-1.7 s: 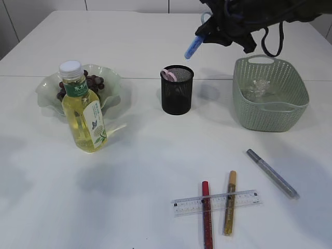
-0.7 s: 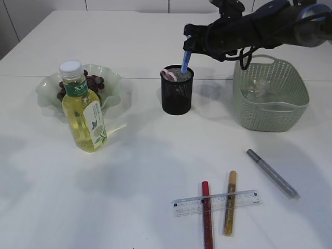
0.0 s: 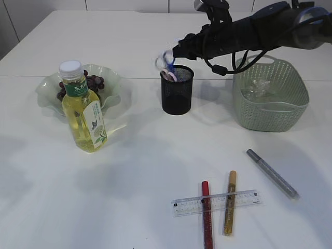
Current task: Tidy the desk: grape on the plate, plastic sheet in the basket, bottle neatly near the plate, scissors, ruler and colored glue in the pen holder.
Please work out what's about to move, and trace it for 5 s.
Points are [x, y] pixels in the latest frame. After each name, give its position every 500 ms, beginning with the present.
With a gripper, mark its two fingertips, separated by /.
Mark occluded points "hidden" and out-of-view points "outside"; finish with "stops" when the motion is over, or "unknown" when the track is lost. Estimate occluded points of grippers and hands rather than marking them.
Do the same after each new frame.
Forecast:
blue scissors: [170, 70] [173, 79] [176, 88] stops
robot's left gripper: outside outside outside outside outside outside outside outside/[0, 141] outside/[1, 141] outside/[1, 140] outside/[2, 137]
robot's right gripper: [175, 53]/[184, 53] [178, 48]/[190, 49] [203, 49]/[219, 47] [207, 91]/[221, 82] [213, 151]/[217, 134] [197, 188]/[194, 167] [196, 203]/[192, 179] [194, 213]/[191, 190] [194, 217]/[190, 194] stops

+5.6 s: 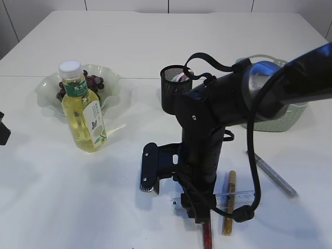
clear plastic ruler: [217, 203] [217, 203] [216, 199] [213, 181] [195, 130] [175, 76] [167, 45] [164, 46] [174, 68] [183, 84] [183, 84]
robot's left gripper: outside/[3, 137] outside/[3, 137] outside/[3, 137] outside/[3, 137] outside/[2, 139] outside/[4, 141] outside/[6, 143] outside/[5, 145] outside/[5, 145] outside/[3, 150] outside/[3, 150]
robot's right gripper: [194, 216]/[191, 193] [194, 213]/[191, 196] [194, 213]/[191, 197] [189, 189]/[188, 174] [175, 126]/[180, 116] [164, 34]/[172, 29] [157, 29]/[165, 23] [154, 21]/[162, 15] [155, 39]/[165, 32] [161, 33]/[177, 28] [205, 41]/[225, 36]

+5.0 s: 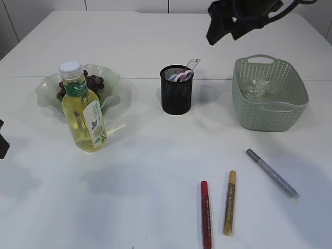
silver glitter glue pen: [273, 174] [273, 174] [273, 174] [273, 174] [273, 174] [273, 174] [272, 175] [271, 175] [268, 171] [257, 156] [198, 76]
robot's right gripper: [211, 41]/[231, 36] [253, 79]/[275, 73] [276, 155]/[294, 144] [268, 172]/[283, 160] [264, 183]/[279, 172] [267, 180]/[278, 172] [268, 179]/[276, 173] [270, 177]/[273, 175] [267, 177]/[269, 176] [257, 160]/[258, 159] [198, 84]/[200, 84]

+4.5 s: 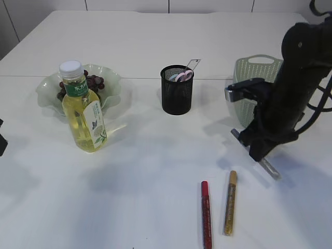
silver glitter glue pen: [256, 154] [196, 73] [182, 30] [179, 28] [177, 39] [176, 75] [176, 89] stops
robot's right gripper: [255, 158]/[257, 157] [196, 81]/[198, 81] [180, 33]/[181, 33] [179, 31]/[180, 31] [176, 43]/[177, 42] [173, 51]/[178, 49] [175, 43]/[183, 41] [209, 40]/[220, 40] [226, 108]/[241, 107] [231, 169]/[248, 170] [226, 191]/[245, 197]

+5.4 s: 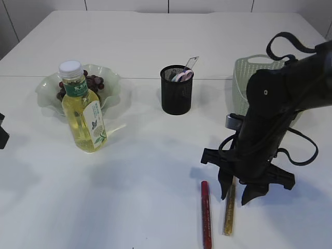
clear plastic ruler: [182, 82] [182, 82] [182, 82] [182, 82] [182, 82] [182, 82] [182, 82] [182, 82] [176, 78] [173, 77] [172, 77]
gold glitter glue pen: [230, 203] [230, 203] [230, 203] [226, 196] [208, 172] [180, 115] [182, 60] [180, 33] [175, 50] [167, 62] [163, 66]
robot's right gripper: [223, 196]/[242, 202] [221, 198]/[240, 204] [224, 197]/[236, 201] [227, 198]/[233, 200] [205, 171]/[210, 173] [175, 111]/[179, 114] [185, 52]/[188, 54] [178, 30]/[181, 30] [173, 43]/[176, 42] stops

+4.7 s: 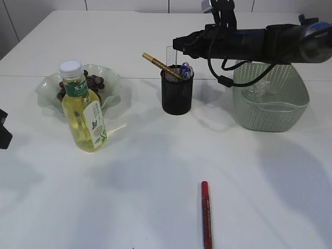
robot's right gripper: [173, 44]/[175, 44] [173, 44]/[175, 44] [174, 55]/[180, 54] [209, 44]/[219, 46] [224, 123]/[237, 122] [203, 188]/[219, 187] [205, 208]/[224, 209] [201, 208]/[220, 210] [194, 204]/[212, 206] [197, 209]/[215, 211] [201, 212]/[214, 214]

